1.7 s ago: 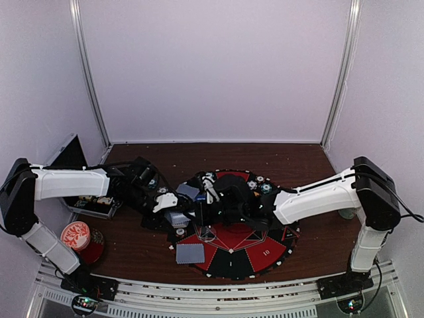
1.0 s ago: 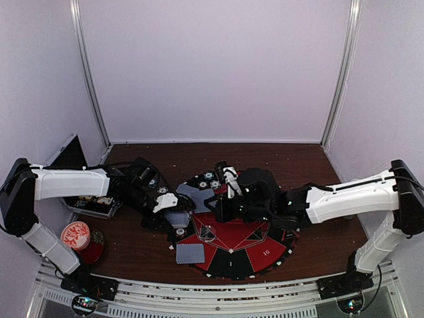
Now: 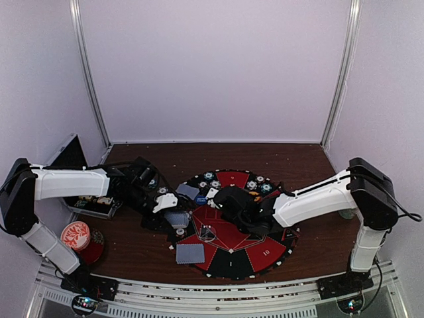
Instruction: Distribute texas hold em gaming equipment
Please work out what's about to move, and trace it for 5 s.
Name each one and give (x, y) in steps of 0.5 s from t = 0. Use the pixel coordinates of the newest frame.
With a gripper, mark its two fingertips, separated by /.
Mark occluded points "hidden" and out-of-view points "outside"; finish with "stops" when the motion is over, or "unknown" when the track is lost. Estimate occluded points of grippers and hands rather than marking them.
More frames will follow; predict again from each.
right gripper: (223, 216)/(223, 214) (221, 219)/(220, 217) (219, 222)/(218, 219) (218, 223)/(217, 217) (218, 224)/(215, 215) (214, 211)/(207, 197) (201, 211)/(196, 196) (185, 214)/(185, 200) (171, 219)/(176, 204) (171, 217)/(176, 205) (175, 211)/(180, 214)

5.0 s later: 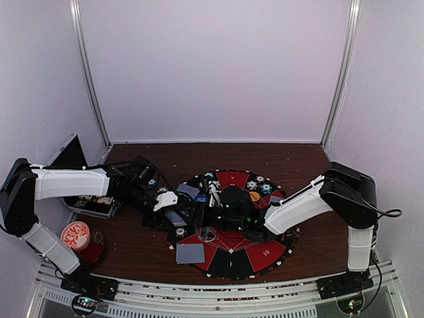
clubs number card: (176, 216) (175, 216) (176, 216) (178, 215) (184, 212) (208, 192) hidden hidden hidden hidden (231, 216)
right gripper: (176, 211)/(180, 215) (173, 211)/(177, 214) (176, 211)/(179, 213) (182, 210)/(183, 212) (188, 208)/(189, 210) (213, 191)/(214, 194) (218, 203)/(219, 204) (224, 215)/(224, 214) (226, 223)/(225, 219) (225, 227)/(214, 217) (224, 232)/(206, 218)

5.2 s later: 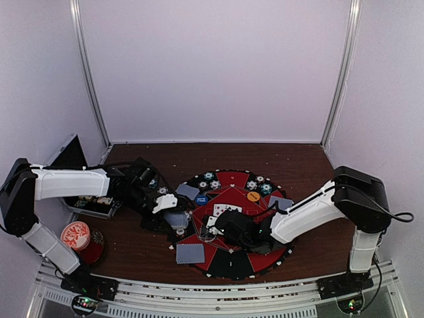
right gripper: (224, 236)/(205, 221) (223, 228)/(207, 202) (225, 219)/(207, 195) (197, 230)/(190, 216) (177, 220)/(182, 230) (178, 217)/(183, 225) (179, 214)/(183, 219) (177, 214)/(181, 217) (171, 215)/(174, 216) (172, 215)/(175, 216) (177, 213)/(178, 215)

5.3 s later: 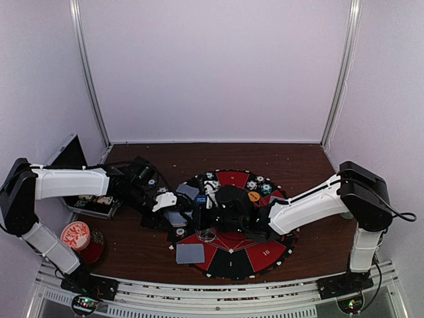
face card: (179, 217) (182, 217) (219, 198) hidden hidden hidden hidden hidden hidden hidden hidden
right gripper: (180, 212)/(181, 215) (187, 210)/(188, 213) (220, 198)/(219, 198) (231, 206)/(231, 204) (232, 209)/(232, 207) (235, 214)/(235, 212) (237, 220)/(236, 218) (237, 222)/(235, 219) (237, 226)/(230, 215) (238, 227)/(226, 210) (240, 227)/(228, 206)

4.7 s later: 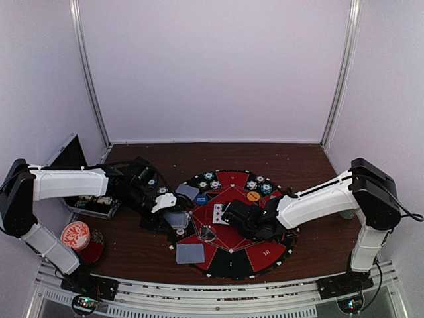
right gripper: (239, 227)/(226, 208) (240, 227)/(229, 204) (250, 226)/(247, 204) (265, 232)/(265, 215) (275, 242)/(274, 223) (278, 247)/(276, 226) (277, 248)/(274, 228) (278, 247)/(276, 230) (282, 244)/(280, 231) (276, 235)/(273, 224) (264, 223)/(261, 211)

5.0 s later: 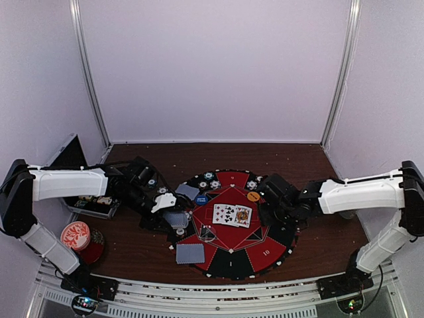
right gripper: (264, 223)/(261, 211) (225, 205)/(218, 196) (223, 201)/(212, 193) (221, 201)/(209, 193) (219, 202)/(206, 192) (219, 203)/(204, 191) (219, 204)/(202, 189) (229, 190)/(218, 175) (200, 207)/(199, 192) (176, 219)/(180, 204) (172, 219)/(176, 205)

